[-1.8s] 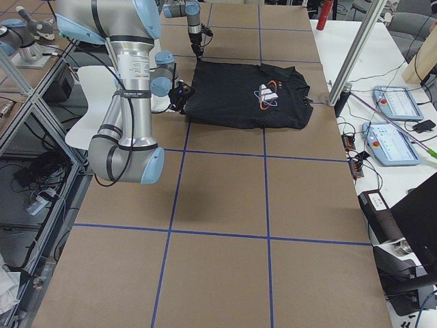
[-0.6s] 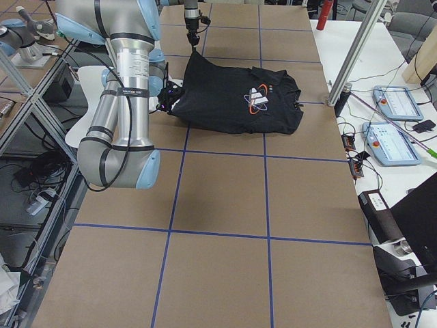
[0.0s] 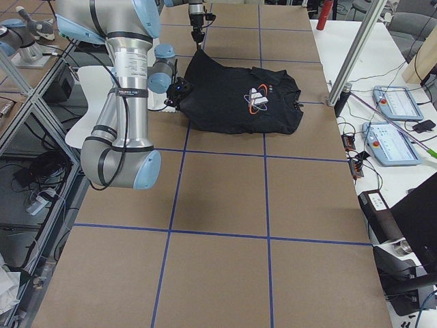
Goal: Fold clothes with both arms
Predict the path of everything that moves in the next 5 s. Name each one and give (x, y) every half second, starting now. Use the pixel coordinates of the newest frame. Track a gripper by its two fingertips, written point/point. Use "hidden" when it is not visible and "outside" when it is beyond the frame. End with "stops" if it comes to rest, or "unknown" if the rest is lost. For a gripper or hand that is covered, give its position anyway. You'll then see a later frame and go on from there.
black printed T-shirt: (239, 98) (248, 99) (256, 100) (259, 100) (261, 100) stops
robot's left gripper: (199, 50)/(199, 50) (220, 47)/(220, 47) (236, 47)/(236, 47) (247, 50)/(247, 50) (256, 50)/(256, 50) (260, 48)/(260, 48) (260, 44)/(260, 44) (264, 45)/(264, 45) (268, 50)/(269, 50) (274, 54)/(274, 54) (278, 57)/(279, 57)
robot's right gripper: (178, 109)/(178, 110) (202, 106)/(202, 106) (226, 113)/(225, 113) (241, 120)/(241, 120) (255, 122)/(255, 122) (262, 119)/(261, 119) (260, 116)/(260, 116) (262, 121)/(262, 122) (268, 127)/(267, 127) (270, 130)/(270, 130) (273, 133)/(273, 133)

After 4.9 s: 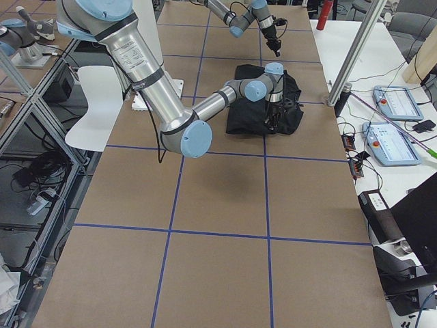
robot's left gripper: (278, 57)/(278, 57) (281, 57)/(283, 57) (281, 55)/(285, 55) (281, 52)/(285, 51) (280, 50)/(284, 49) stops
robot's right gripper: (272, 132)/(272, 133) (275, 132)/(275, 133) (281, 121)/(274, 126) (262, 120)/(252, 130) (248, 121)/(236, 132) (239, 122)/(227, 133) (235, 124)/(225, 132) (234, 124)/(225, 132) (231, 128)/(228, 130) (231, 128)/(231, 128) (233, 126)/(233, 126)

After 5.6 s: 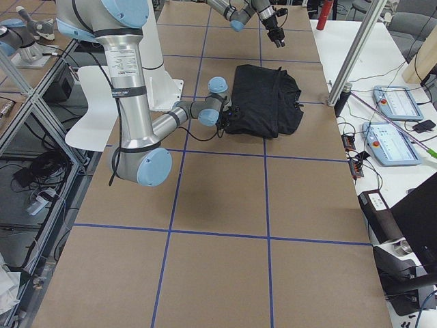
black printed T-shirt: (264, 101) (264, 101) (264, 101) (264, 101) (262, 102) (257, 104) (243, 106) (229, 107) stops
robot's left gripper: (279, 48)/(283, 47) (279, 48)/(283, 47) (278, 48)/(283, 47) (278, 48)/(283, 47) (278, 47)/(282, 47) (277, 46)/(282, 45) (271, 43)/(275, 42) (262, 42)/(266, 40) (253, 49)/(257, 49) (244, 61)/(248, 62) (242, 64)/(245, 67)
robot's right gripper: (235, 122)/(225, 130) (233, 125)/(224, 132) (231, 127)/(227, 130) (231, 128)/(231, 128) (232, 124)/(232, 124) (220, 119)/(220, 119) (191, 107)/(191, 107) (172, 99)/(171, 100) (191, 91)/(179, 99) (208, 93)/(194, 102) (213, 96)/(199, 105)

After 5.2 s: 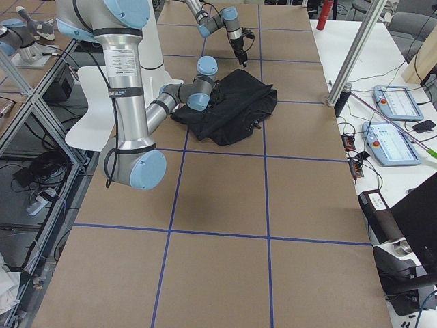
black printed T-shirt: (229, 107) (229, 107) (230, 107) (231, 106) (231, 106) (236, 105) (253, 104) (261, 103) stops
robot's left gripper: (241, 65)/(245, 67) (239, 67)/(242, 70) (238, 69)/(241, 72) (238, 70)/(240, 72) (239, 70)/(239, 70) (257, 66)/(257, 66) (288, 68)/(288, 68) (303, 73)/(304, 73) (307, 70)/(307, 70) (297, 57)/(302, 60) (276, 44)/(281, 47)
robot's right gripper: (213, 96)/(199, 104) (214, 96)/(200, 105) (214, 97)/(200, 105) (214, 98)/(200, 106) (215, 98)/(201, 106) (218, 96)/(204, 105) (224, 94)/(209, 103) (227, 93)/(213, 102) (232, 91)/(219, 101) (230, 86)/(218, 96) (216, 90)/(212, 100)

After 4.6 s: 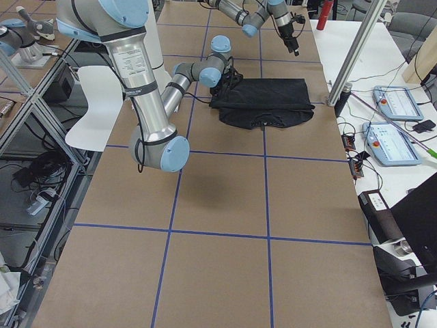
black printed T-shirt: (263, 102) (263, 102) (263, 102) (263, 102) (263, 102) (263, 102) (263, 102) (261, 103) (257, 105) (253, 107) (251, 108)
robot's left gripper: (290, 53)/(295, 56) (275, 44)/(280, 46) (272, 44)/(277, 47) (271, 45)/(277, 48) (271, 46)/(276, 49) stops
robot's right gripper: (228, 86)/(216, 96) (213, 90)/(212, 100) (209, 94)/(213, 100) (210, 99)/(214, 104) (212, 99)/(216, 103) (211, 100)/(214, 104) (212, 103)/(213, 103) (214, 102)/(214, 102) (205, 112)/(205, 112) (203, 120)/(204, 123) (209, 112)/(210, 118)

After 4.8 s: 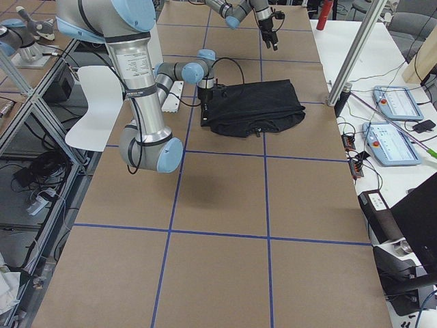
robot's right gripper: (204, 119)/(205, 123) (217, 105)/(219, 113) (226, 108)/(228, 116) (227, 114)/(230, 122) (229, 123)/(234, 131) (231, 122)/(236, 131) (234, 109)/(237, 118) (234, 111)/(237, 119) (234, 115)/(238, 123) (235, 123)/(239, 131) (237, 125)/(242, 133)

